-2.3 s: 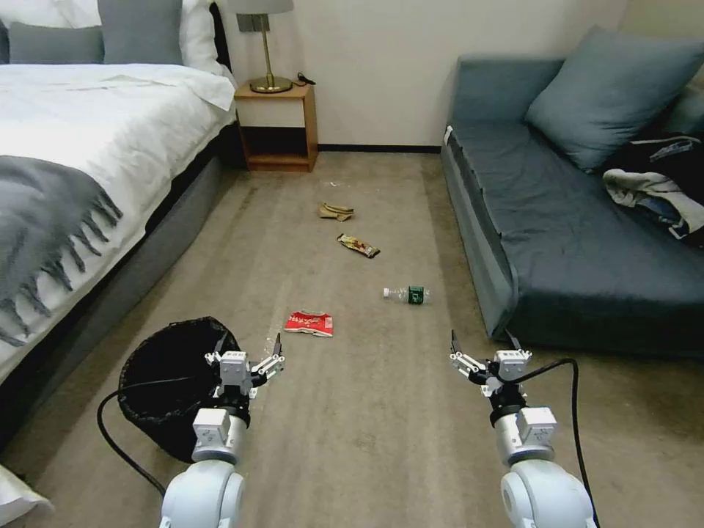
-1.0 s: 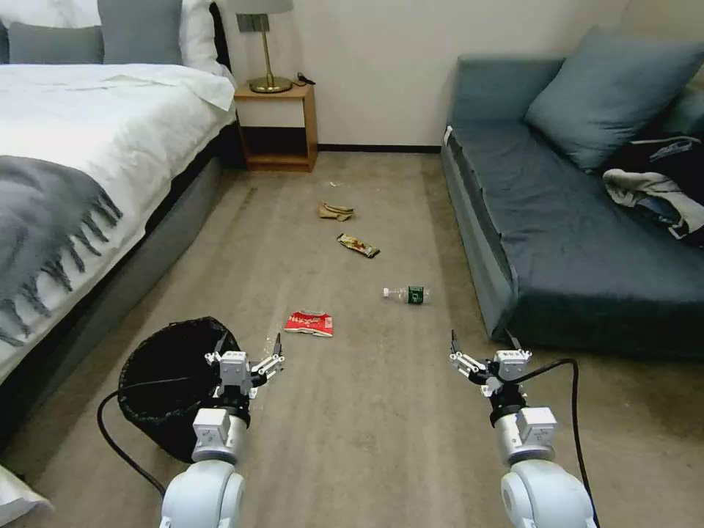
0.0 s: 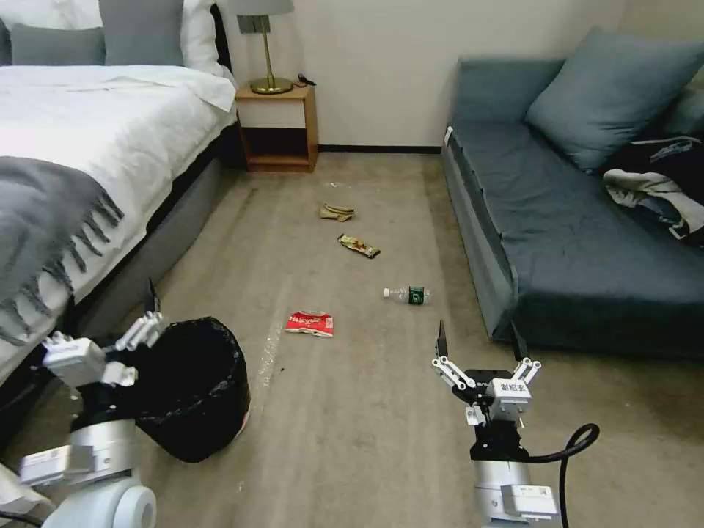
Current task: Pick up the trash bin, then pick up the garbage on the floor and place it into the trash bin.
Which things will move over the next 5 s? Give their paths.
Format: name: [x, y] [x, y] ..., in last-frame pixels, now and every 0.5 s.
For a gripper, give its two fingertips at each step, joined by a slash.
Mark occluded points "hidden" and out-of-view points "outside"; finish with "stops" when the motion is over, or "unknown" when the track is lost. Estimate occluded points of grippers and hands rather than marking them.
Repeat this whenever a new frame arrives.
black-lined trash bin: [184, 388] [184, 388] [184, 388] [184, 388] [184, 388] [185, 389] [187, 391] [189, 393] [158, 383] [139, 377] [141, 377]
red snack wrapper: [309, 323] [309, 323] [309, 323] [309, 323] [309, 323] [309, 323] [309, 323] [309, 323] [309, 323] [308, 330] [305, 346]
clear plastic bottle with green label: [407, 295] [407, 295] [407, 295] [407, 295] [407, 295] [407, 295] [407, 295] [407, 295] [407, 295] [408, 300] [409, 314]
robot's left gripper: [78, 304]/[151, 289] [66, 355]/[134, 334] [64, 379]/[122, 349] [67, 391]/[124, 361] [113, 398]/[160, 370] [120, 410]/[165, 382] [129, 407]/[155, 392] [138, 399]/[140, 397] [82, 369]/[85, 368] [76, 371]/[78, 370] [78, 374]/[81, 373]
robot's right gripper: [512, 325]/[443, 324] [487, 337]/[426, 340] [474, 343]/[418, 347] [487, 309]/[435, 323] [479, 314]/[428, 328] [473, 316]/[422, 331] [470, 319]/[420, 334] [467, 315]/[417, 330] [454, 316]/[404, 331] [449, 318]/[400, 335] [446, 317]/[397, 336]

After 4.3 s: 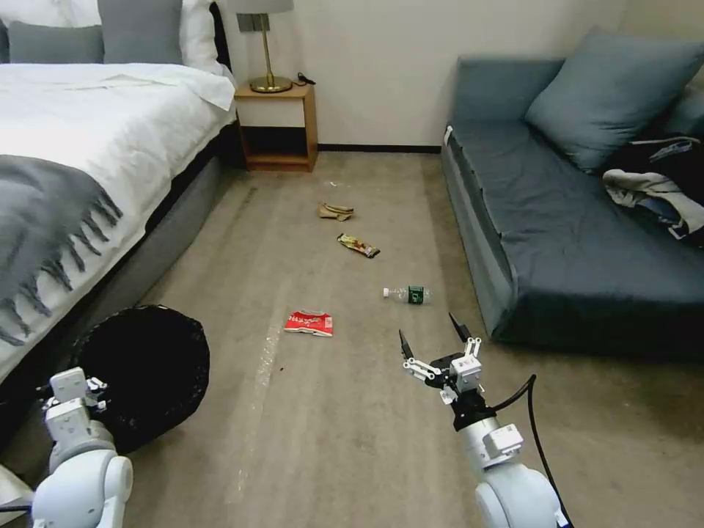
black-lined trash bin: [139, 377] [140, 377] [142, 377] [145, 375] [146, 372] [148, 369] [149, 366] [150, 366] [152, 365] [154, 369] [158, 374]
red snack wrapper: [309, 323] [306, 340] [304, 356] [299, 397] [298, 410] [296, 424] [295, 434] [295, 434] [295, 434] [298, 401] [301, 348]
clear plastic bottle with green label: [407, 295] [409, 309] [410, 322] [417, 356] [419, 367] [421, 378] [422, 387] stops
yellow snack wrapper: [357, 245] [357, 255] [357, 265] [357, 288] [357, 295] [357, 302] [357, 308] stops
robot's left gripper: [76, 369]/[79, 368] [77, 373]/[80, 372] [79, 372]/[81, 371] [84, 368]/[87, 367] [81, 371]/[83, 370] [79, 374]/[81, 373] [81, 362]/[84, 361] [83, 363]/[85, 362] [84, 364]/[87, 363] [88, 362]/[90, 361] [93, 369]/[96, 369]
robot's right gripper: [451, 317]/[401, 333] [445, 317]/[396, 336] [445, 318]/[396, 337] [442, 319]/[394, 338] [423, 322]/[378, 346] [343, 367]/[317, 404] [326, 399]/[310, 440] [322, 404]/[305, 442] [313, 414]/[305, 433] [318, 418]/[318, 418] [324, 353]/[323, 353]

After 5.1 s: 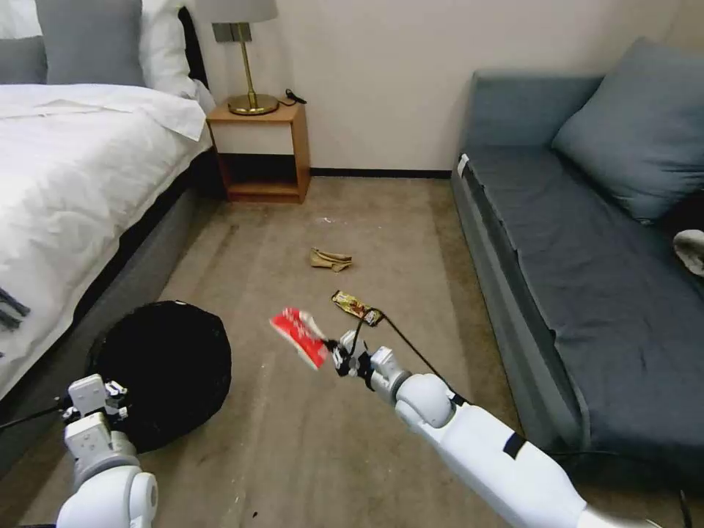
black-lined trash bin: [158, 375] [174, 375] [185, 374] [190, 373] [190, 374] [174, 374] [167, 372] stops
red snack wrapper: [301, 338] [231, 340] [188, 349] [184, 366] [206, 388] [191, 387] [183, 387] stops
clear plastic bottle with green label: [422, 387] [422, 387] [422, 387] [422, 387] [422, 387] [422, 387] [422, 387] [423, 391] [425, 409] [427, 423] [430, 436]
yellow snack wrapper: [357, 308] [357, 308] [357, 308] [357, 308] [357, 308] [357, 308] [357, 308] [357, 310] [357, 322] [358, 330] [358, 338]
robot's left gripper: [97, 372]/[99, 371] [115, 373]/[118, 372] [127, 373]/[129, 372] [131, 369]/[133, 368] [126, 370]/[128, 369] [107, 370]/[109, 369] [102, 369]/[104, 368] stops
robot's right gripper: [323, 337]/[323, 338] [263, 338]/[263, 339] [220, 349]/[220, 349] [220, 364]/[218, 367] [234, 352]/[210, 375] [346, 305]/[307, 334] [405, 333]/[363, 356] [419, 328]/[376, 347] [417, 329]/[374, 349] [412, 332]/[370, 352] [410, 334]/[369, 355]

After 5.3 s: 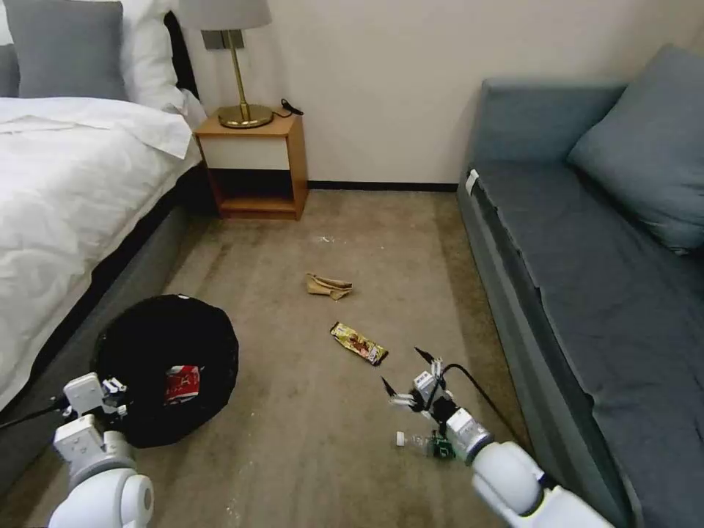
black-lined trash bin: [165, 370] [164, 370] [164, 371] [169, 374] [176, 378] [185, 381] [188, 380] [187, 379] [183, 376] [179, 373] [176, 372]
red snack wrapper: [183, 384] [181, 384] [180, 384] [185, 388] [193, 392] [201, 395] [204, 396] [203, 394] [201, 388] [198, 383] [197, 381]
clear plastic bottle with green label: [431, 444] [431, 444] [431, 444] [406, 418] [339, 382] [231, 355] [188, 363] [193, 373] [187, 385] [181, 397] [178, 399]
robot's left gripper: [99, 367]/[101, 366] [99, 365]/[101, 364] [98, 368]/[100, 367] [102, 371]/[104, 370] [111, 375]/[114, 374] [124, 378]/[126, 377] [126, 378]/[128, 377] [125, 377]/[127, 376] [122, 376]/[124, 375] [114, 370]/[116, 369] [112, 370]/[114, 369]
robot's right gripper: [420, 355]/[389, 385] [448, 406]/[436, 448] [438, 421]/[432, 459] [432, 432]/[430, 447] [346, 374]/[340, 383] [235, 354]/[227, 364] [187, 360]/[177, 370] [210, 362]/[183, 391] [236, 335]/[201, 375] [348, 321]/[314, 356] [427, 336]/[386, 358]

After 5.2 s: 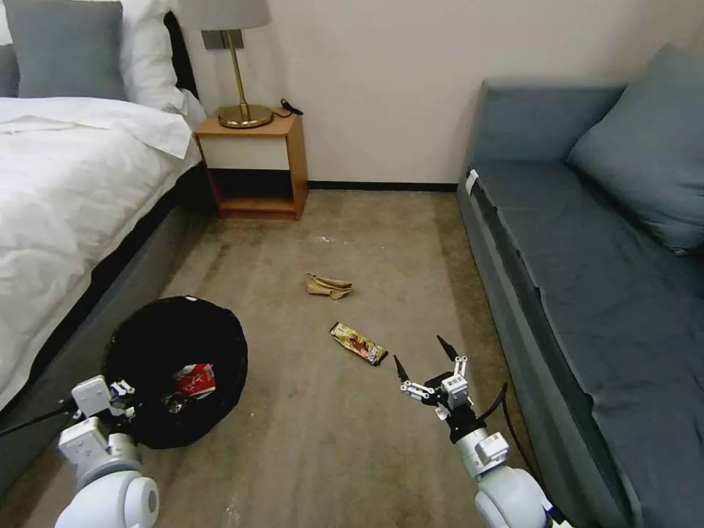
yellow snack wrapper: [359, 343] [359, 346] [360, 367] [362, 387] [364, 407] [363, 410] [363, 410] [363, 410] [363, 410] [363, 406] [352, 377]
robot's right gripper: [438, 339]/[395, 358] [441, 336]/[397, 354] [440, 336]/[397, 354] [438, 336]/[395, 354] [431, 335]/[389, 355] [391, 342]/[357, 368] [370, 379]/[347, 413] [375, 398]/[353, 431] [379, 406]/[364, 429] [377, 410]/[371, 419] [371, 397]/[371, 397]

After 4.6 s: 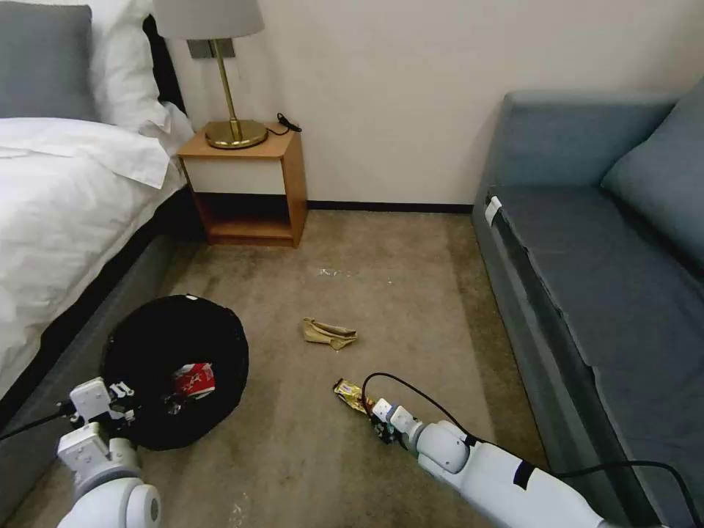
black-lined trash bin: [175, 372] [177, 373] [185, 371] [186, 368] [188, 366] [187, 366] [185, 366] [184, 366] stops
red snack wrapper: [195, 381] [197, 381] [205, 380] [207, 378] [209, 376] [209, 375] [207, 375] [206, 374] stops
clear plastic bottle with green label: [177, 400] [179, 400] [188, 398] [191, 397] [194, 396] [194, 395] [190, 395] [189, 395] stops
yellow snack wrapper: [363, 404] [349, 371] [283, 293] [237, 315] [190, 338] [186, 363] [202, 370] [200, 370] stops
robot's left gripper: [108, 370]/[110, 370] [111, 370]/[112, 369] [121, 370]/[123, 369] [124, 368]/[125, 367] [124, 365]/[125, 364] [123, 366]/[125, 365] [121, 365]/[122, 365] [120, 365]/[121, 364] [116, 365]/[118, 364] stops
robot's right gripper: [377, 410]/[372, 418] [365, 386]/[365, 386] [295, 312]/[295, 312] [220, 343]/[219, 343] [210, 360]/[210, 360] [218, 356]/[200, 375] [309, 287]/[272, 320] [421, 295]/[376, 312] [447, 327]/[400, 343] [440, 332]/[394, 348] [439, 331]/[393, 347]

